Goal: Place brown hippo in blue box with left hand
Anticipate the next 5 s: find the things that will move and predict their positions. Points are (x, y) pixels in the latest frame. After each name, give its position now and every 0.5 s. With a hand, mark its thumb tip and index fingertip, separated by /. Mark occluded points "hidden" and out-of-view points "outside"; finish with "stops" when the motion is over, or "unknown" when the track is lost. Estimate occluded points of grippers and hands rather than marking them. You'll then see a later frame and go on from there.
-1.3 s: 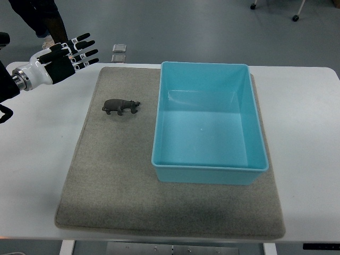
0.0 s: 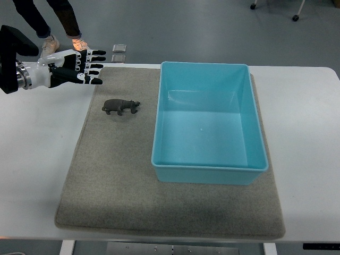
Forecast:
brown toy hippo: (121, 106) (121, 106) (121, 106) (121, 106) (121, 106) (121, 107) (122, 107) (121, 102) (119, 82) (152, 74) (188, 91)
white and black robot hand: (102, 82)/(106, 53) (104, 95)/(114, 61) (105, 108)/(123, 69) (111, 116)/(130, 81) (115, 117)/(132, 91) (115, 114)/(130, 97) (115, 112)/(128, 101) (114, 107)/(128, 96) (110, 88)/(126, 77) (141, 78)/(160, 68) (177, 95)/(196, 86)

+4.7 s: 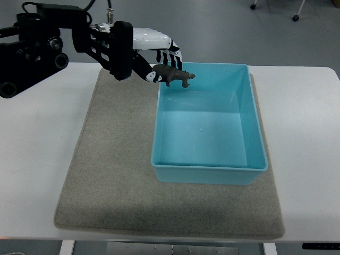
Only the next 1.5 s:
brown toy hippo: (173, 75) (196, 100) (203, 123) (203, 124)
white and black robot hand: (161, 79)/(181, 70) (186, 104)/(204, 96) (198, 97)/(224, 47) (165, 48)/(166, 8)

